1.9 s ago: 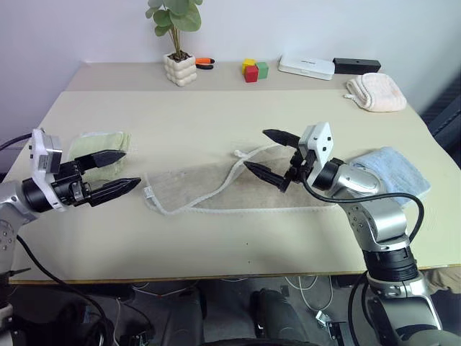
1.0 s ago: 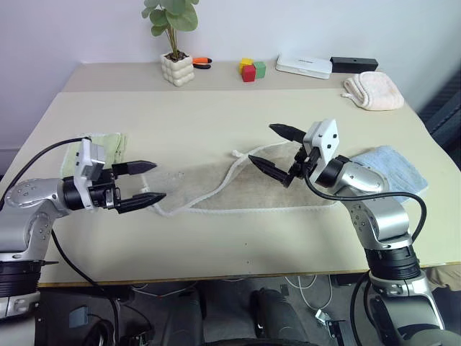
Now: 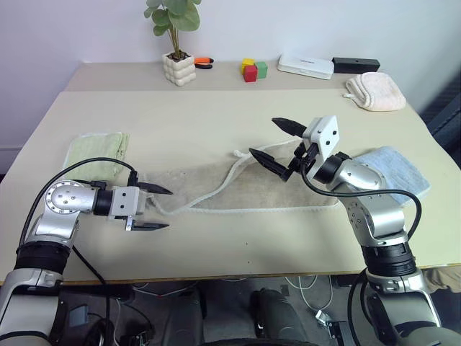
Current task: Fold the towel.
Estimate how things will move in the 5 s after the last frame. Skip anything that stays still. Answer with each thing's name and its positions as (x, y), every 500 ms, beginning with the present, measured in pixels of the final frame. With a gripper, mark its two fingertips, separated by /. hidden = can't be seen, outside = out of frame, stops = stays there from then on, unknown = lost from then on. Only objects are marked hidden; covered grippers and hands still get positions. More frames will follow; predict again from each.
beige towel with white trim: (251, 183) (251, 183) (249, 183) (249, 182) (246, 182) (244, 182) (247, 180) (234, 185) (227, 190) (233, 192) (235, 192)
left gripper: (173, 193)/(169, 226) (174, 205)/(174, 209) (162, 193)/(162, 197) (160, 196)/(160, 200) (159, 201)/(159, 205) (159, 202)/(160, 206) (155, 187)/(156, 191) (156, 176)/(157, 180) stops
right gripper: (272, 119)/(249, 149) (272, 119)/(249, 148) (292, 127)/(271, 139) (308, 134)/(288, 139) (305, 139)/(290, 143) (293, 142)/(286, 145) (299, 131)/(295, 134) (293, 165)/(291, 170) (288, 189)/(286, 205) (301, 181)/(299, 212) (308, 187)/(306, 210)

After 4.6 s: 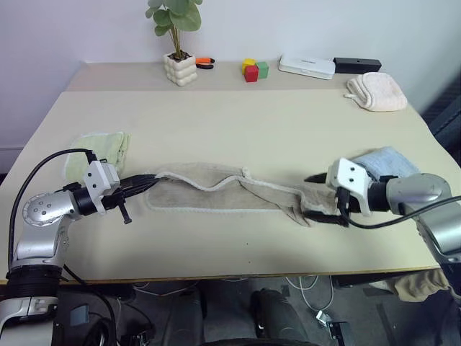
beige towel with white trim: (235, 192) (235, 192) (235, 192) (229, 123) (222, 105) (233, 157) (234, 169) (240, 176) (238, 185) (235, 196) (233, 208)
left gripper: (158, 175)/(160, 179) (158, 176)/(160, 179) (158, 177)/(159, 180) (135, 88)/(138, 91) (125, 84)/(128, 87) (146, 162)/(148, 167) (138, 185)/(139, 190) (141, 182)/(143, 187) (135, 197)/(137, 202) (128, 215)/(129, 221) (120, 234)/(122, 239)
right gripper: (304, 180)/(302, 213) (309, 189)/(306, 209) (314, 197)/(311, 205) (320, 98)/(316, 102) (315, 111)/(313, 115) (312, 180)/(312, 185) (317, 188)/(318, 208) (312, 186)/(307, 219) (320, 204)/(316, 227) (332, 224)/(329, 239) (344, 244)/(341, 251)

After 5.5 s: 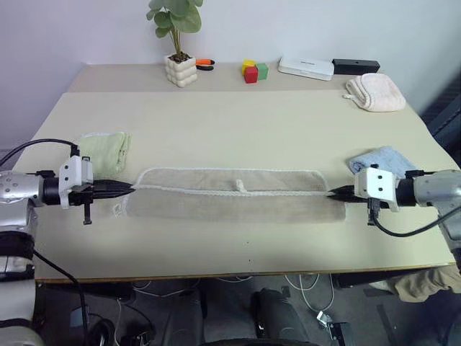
beige towel with white trim: (235, 195) (234, 191) (234, 187) stops
left gripper: (133, 185)/(135, 190) (147, 169)/(148, 172) (147, 164)/(149, 167) (145, 158)/(152, 170) (144, 152)/(156, 173) (146, 126)/(150, 130) (190, 130)/(194, 131) (194, 162)/(197, 163) (166, 159)/(169, 159) (173, 139)/(190, 150) (174, 155)/(176, 182)
right gripper: (328, 191)/(327, 196) (321, 175)/(319, 180) (323, 167)/(321, 171) (322, 161)/(319, 176) (322, 155)/(316, 180) (322, 135)/(321, 140) (276, 135)/(272, 136) (284, 164)/(280, 165) (314, 167)/(310, 169) (350, 136)/(318, 138) (336, 201)/(330, 188)

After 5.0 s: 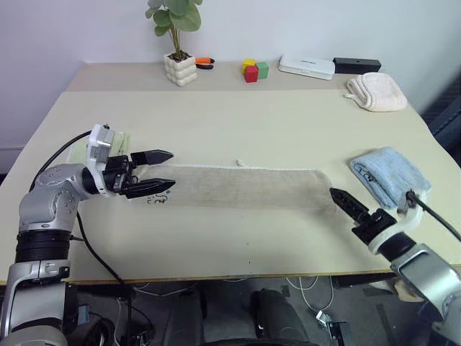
beige towel with white trim: (233, 187) (233, 187) (232, 187) (237, 187) (242, 188) (235, 188) (225, 188) stops
left gripper: (174, 155)/(176, 182) (174, 157)/(172, 188) (169, 160)/(169, 192) (169, 159)/(170, 190) (170, 157)/(171, 187) (170, 158)/(172, 189) (171, 161)/(173, 192) (168, 161)/(169, 193) (168, 161)/(170, 192) (170, 161)/(172, 192) (171, 163)/(174, 194)
right gripper: (336, 201)/(330, 188) (332, 212)/(327, 190) (327, 207)/(325, 186) (322, 194)/(320, 188) (320, 187)/(318, 183) (290, 186)/(288, 183) (255, 195)/(252, 193) (243, 196)/(239, 198) (255, 179)/(236, 188) (277, 141)/(271, 143) (263, 169)/(260, 172)

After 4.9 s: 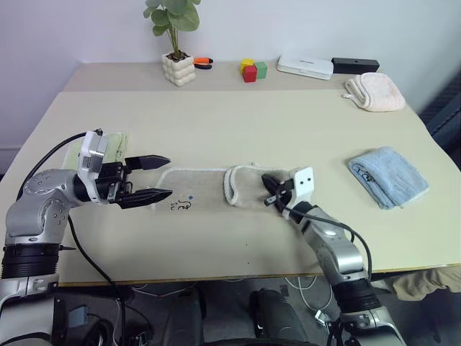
beige towel with white trim: (223, 189) (223, 189) (220, 189) (217, 189) (223, 189) (225, 190) (224, 189) (224, 188) (233, 188) (244, 187) (256, 187)
left gripper: (171, 160)/(173, 192) (174, 176)/(178, 201) (166, 197)/(178, 213) (167, 210)/(185, 215) (172, 204)/(184, 200) (160, 211)/(165, 189) (158, 207)/(160, 189) (160, 199)/(161, 192) (191, 195)/(193, 192) (231, 194)/(233, 191) (267, 192)/(271, 191)
right gripper: (265, 174)/(261, 176) (256, 152)/(252, 154) (237, 175)/(233, 178) (228, 178)/(220, 186) (263, 147)/(246, 170) (287, 147)/(273, 175) (288, 150)/(274, 178) (289, 150)/(273, 177) (305, 155)/(287, 182) (324, 161)/(305, 187) (349, 167)/(327, 192)

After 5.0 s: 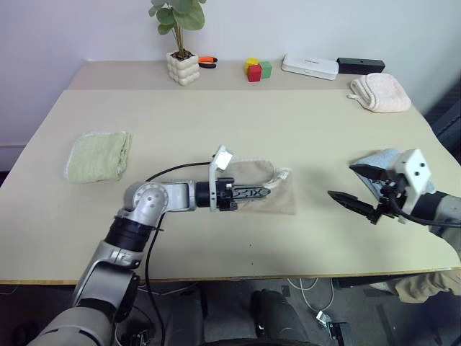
left gripper: (267, 192)/(271, 191) (283, 198)/(288, 197) (294, 201)/(304, 204) (269, 163)/(278, 162) (253, 150)/(257, 148) (250, 158)/(254, 157) (248, 160)/(251, 159) (229, 144)/(246, 149) (211, 138)/(227, 153) (205, 147)/(214, 172) (202, 152)/(210, 181)
right gripper: (349, 167)/(327, 192) (347, 167)/(325, 192) (342, 165)/(320, 191) (318, 137)/(301, 148) (279, 143)/(273, 146) (277, 158)/(272, 159) (287, 162)/(282, 165) (311, 151)/(290, 150) (321, 164)/(299, 164) (317, 179)/(302, 176) (305, 191)/(293, 186)

